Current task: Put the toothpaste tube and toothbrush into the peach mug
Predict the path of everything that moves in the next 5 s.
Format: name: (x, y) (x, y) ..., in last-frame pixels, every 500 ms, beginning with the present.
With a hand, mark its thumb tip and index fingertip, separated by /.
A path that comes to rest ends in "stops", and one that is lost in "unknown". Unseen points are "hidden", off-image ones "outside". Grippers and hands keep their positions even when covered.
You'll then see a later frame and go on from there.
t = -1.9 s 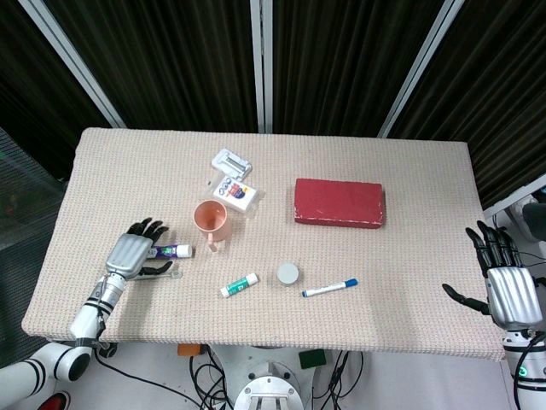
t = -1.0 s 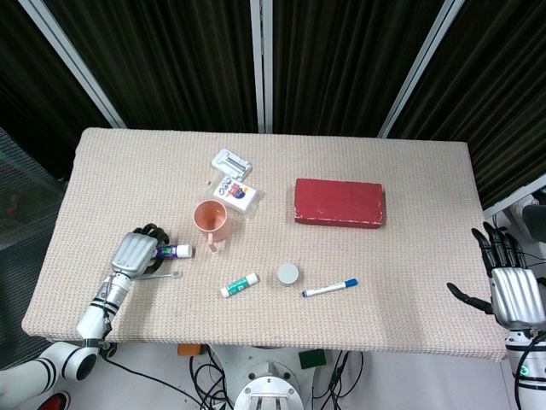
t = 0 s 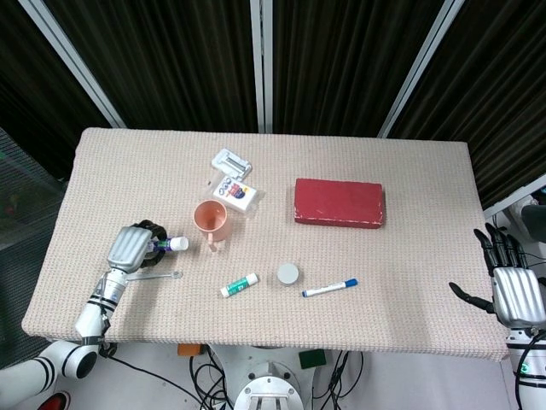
purple toothpaste tube: (164, 245) (129, 216) (160, 190) (199, 195) (211, 199) (209, 202) (204, 205) (202, 209) stops
left robot hand: (163, 250)/(164, 239) (130, 226)/(127, 211) (163, 197)/(158, 182) (203, 202)/(197, 186) (213, 208)/(208, 190) (212, 209)/(206, 188) (207, 211)/(208, 191) (205, 214)/(207, 192) (201, 214)/(207, 194) (187, 211)/(196, 192) (139, 209)/(144, 187)

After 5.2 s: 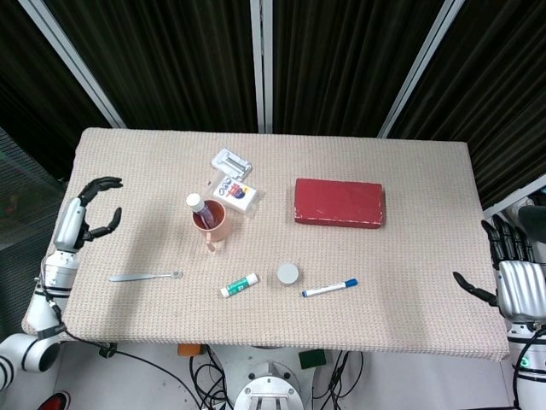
gray toothbrush: (146, 277) (146, 277) (146, 277) (146, 278) (146, 275) (140, 253) (147, 213) (177, 189) (205, 191) (204, 192) (205, 196)
left robot hand: (119, 208)/(123, 184) (130, 267)/(136, 251) (145, 283)/(151, 268) (144, 282)/(148, 273) (145, 277)/(148, 270) (141, 257)/(144, 249) (148, 218)/(150, 210) (179, 195)/(183, 187) (207, 196)/(212, 188) (205, 196)/(210, 189) (203, 198)/(208, 190)

